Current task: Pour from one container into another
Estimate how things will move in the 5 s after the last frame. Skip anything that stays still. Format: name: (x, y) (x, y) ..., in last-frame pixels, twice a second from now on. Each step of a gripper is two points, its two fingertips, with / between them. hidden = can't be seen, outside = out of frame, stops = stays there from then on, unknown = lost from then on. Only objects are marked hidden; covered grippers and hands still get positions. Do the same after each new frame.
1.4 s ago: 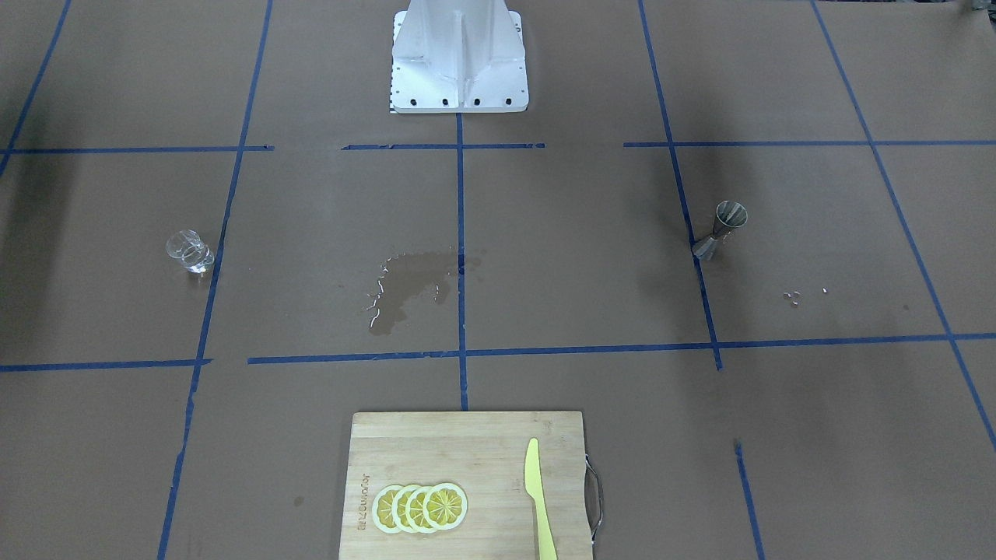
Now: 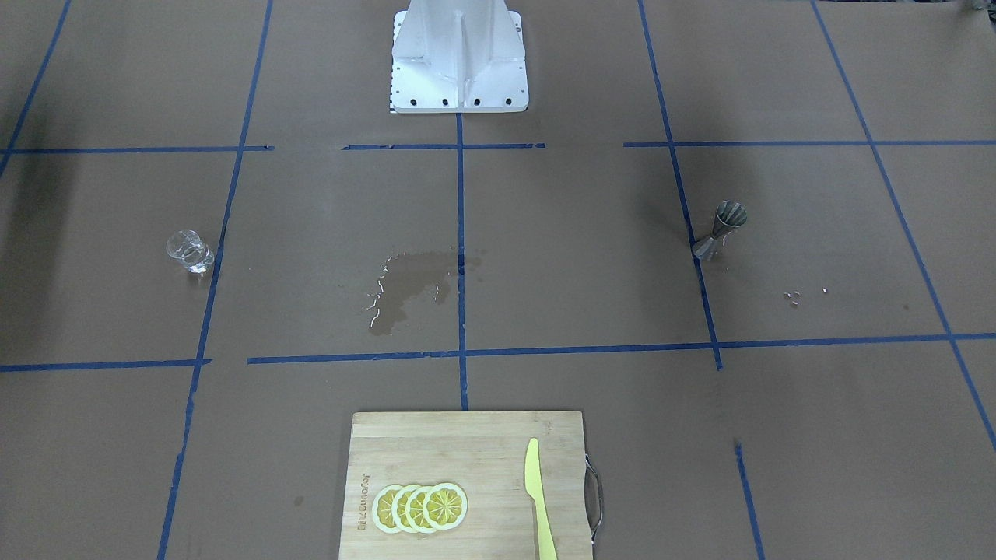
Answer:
robot's left gripper: outside outside/(967, 188) (915, 227)/(859, 207) (836, 244)/(779, 227) (774, 226)/(718, 221) (775, 208)/(718, 207) (770, 202)/(715, 204) (760, 210)/(707, 212) (747, 223)/(695, 225) (748, 230)/(696, 234) (748, 234)/(699, 238)

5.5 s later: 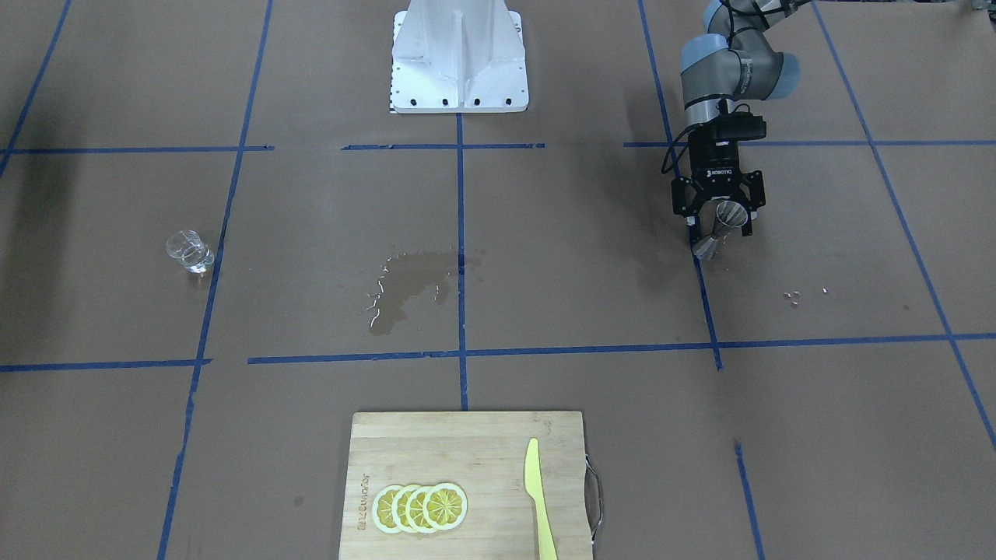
robot's left gripper: (746, 237)/(698, 240) (743, 239)/(700, 243) (739, 242)/(704, 244) (737, 243)/(707, 245) (737, 244)/(709, 246) (733, 245)/(712, 246) (727, 244)/(715, 245) (719, 237)/(707, 237) (702, 236)/(690, 235) stops
robot's right gripper: outside outside outside outside outside outside outside outside outside (63, 199)/(5, 218) (136, 208)/(79, 224)

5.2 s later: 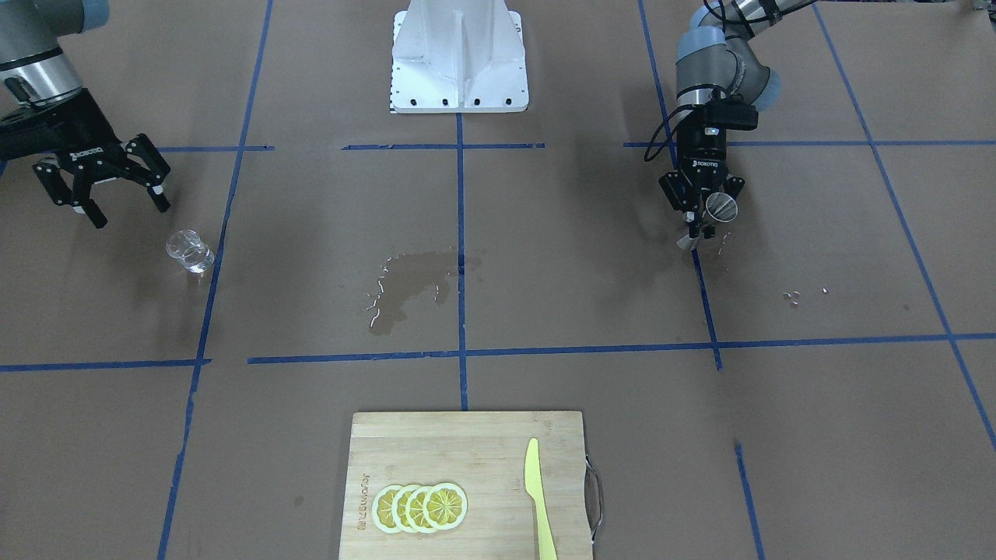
robot's right gripper: (165, 210)/(107, 224) (210, 202)/(153, 210) (212, 198)/(153, 201) (220, 211)/(161, 212) (221, 217)/(163, 218) (232, 220)/(176, 222) (225, 234)/(169, 234) (227, 247)/(172, 246) (223, 252)/(170, 250) (224, 258)/(171, 256) (221, 261)/(172, 259)

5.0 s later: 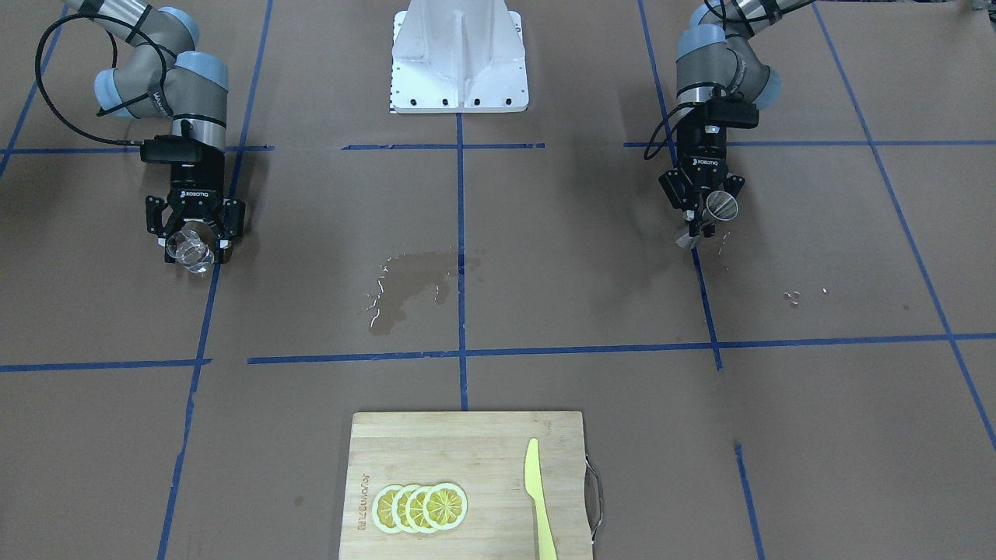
steel jigger: (710, 218) (708, 216) (705, 215) (655, 207) (592, 200) (543, 196) (515, 197) (493, 199) (480, 204) (469, 208) (463, 212)
clear glass measuring cup: (190, 252) (192, 250) (196, 247) (238, 232) (292, 215) (339, 202) (378, 192) (404, 184) (409, 178) (414, 174) (417, 172)
robot's left gripper: (707, 237)/(695, 236) (707, 237)/(695, 236) (702, 235)/(690, 234) (663, 225)/(650, 223) (582, 222)/(569, 219) (548, 220)/(536, 217) (517, 218)/(504, 215) (492, 224)/(480, 220) (485, 231)/(473, 227) (475, 230)/(463, 227) (470, 232)/(458, 229)
robot's right gripper: (221, 261)/(172, 259) (214, 264)/(183, 263) (219, 262)/(188, 263) (253, 255)/(220, 258) (301, 235)/(266, 239) (366, 220)/(330, 224) (407, 210)/(372, 215) (428, 204)/(392, 208) (428, 199)/(392, 204) (435, 194)/(398, 198) (435, 192)/(400, 194)

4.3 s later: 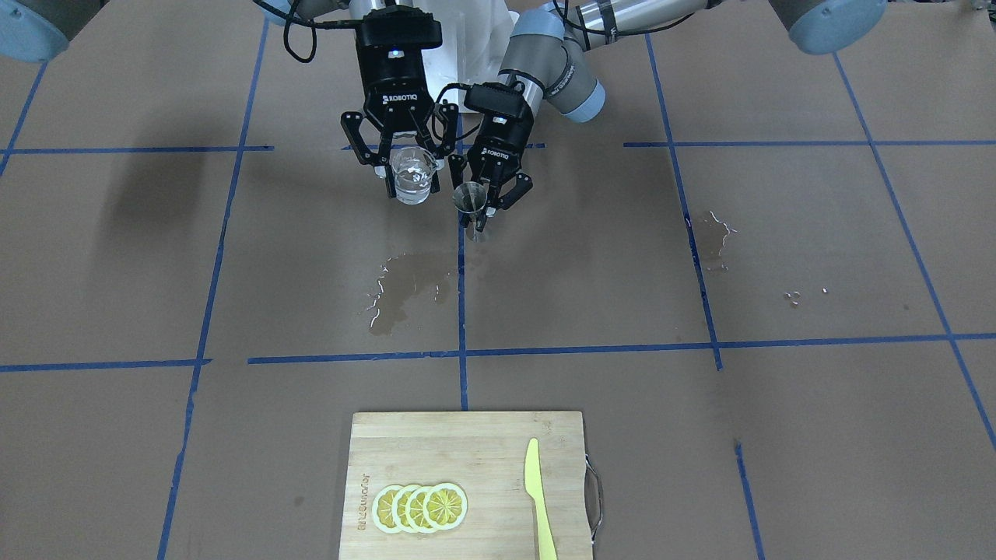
steel jigger: (472, 207) (466, 211) (460, 214) (454, 218) (451, 218) (449, 217) stops
robot's left gripper: (478, 231)/(466, 227) (472, 231)/(460, 228) (464, 238)/(452, 235) (460, 242)/(448, 238) (456, 241)/(444, 237) (455, 240)/(443, 236) stops
robot's right gripper: (432, 195)/(395, 200) (436, 192)/(400, 195) (435, 191)/(401, 193) (433, 191)/(400, 192) (427, 192)/(397, 193) (425, 193)/(397, 193) (421, 194)/(395, 194) (419, 195)/(395, 195) (414, 198)/(392, 197) (408, 203)/(388, 201) (405, 204)/(386, 202)

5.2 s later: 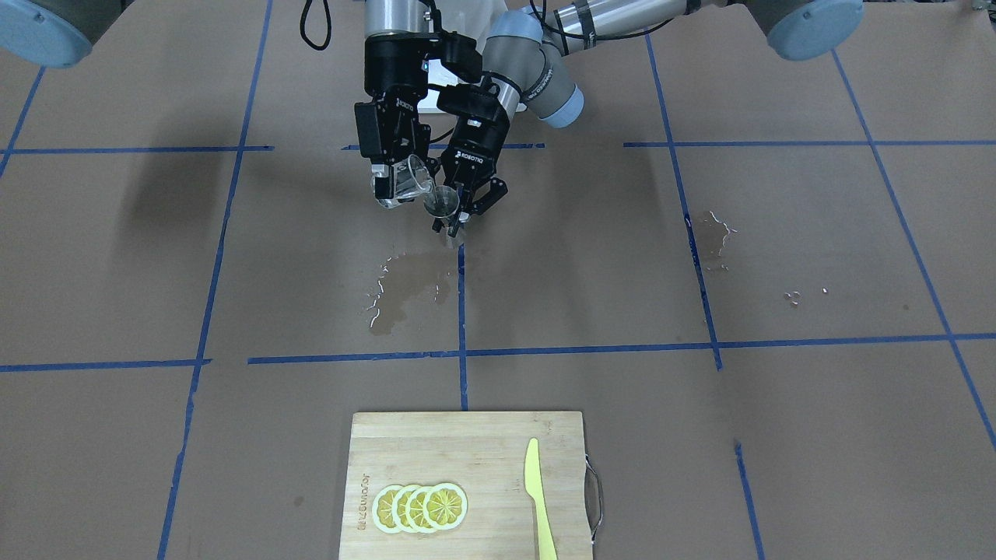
steel jigger: (445, 210) (445, 210) (445, 210) (445, 210) (445, 210) (456, 209) (473, 208) (489, 207) (543, 207) (607, 207) (654, 207)
clear glass measuring cup: (409, 180) (408, 180) (407, 179) (406, 179) (405, 179) (390, 174) (368, 167) (346, 160) (280, 194) (204, 237) (188, 248)
robot's left gripper: (450, 236)/(438, 232) (449, 235)/(436, 231) (449, 236)/(436, 231) (448, 236)/(436, 231) (448, 235)/(436, 231) (447, 233)/(435, 228) (450, 230)/(437, 226) (486, 234)/(473, 229) (535, 233)/(522, 228) (600, 231)/(587, 226) (665, 231)/(652, 227)
robot's right gripper: (405, 203)/(386, 201) (409, 200)/(393, 197) (408, 199)/(395, 197) (405, 199)/(395, 196) (403, 200)/(394, 197) (409, 199)/(392, 195) (410, 185)/(379, 182) (371, 180)/(333, 180) (283, 224)/(242, 225) (225, 260)/(184, 263) (211, 267)/(172, 270)

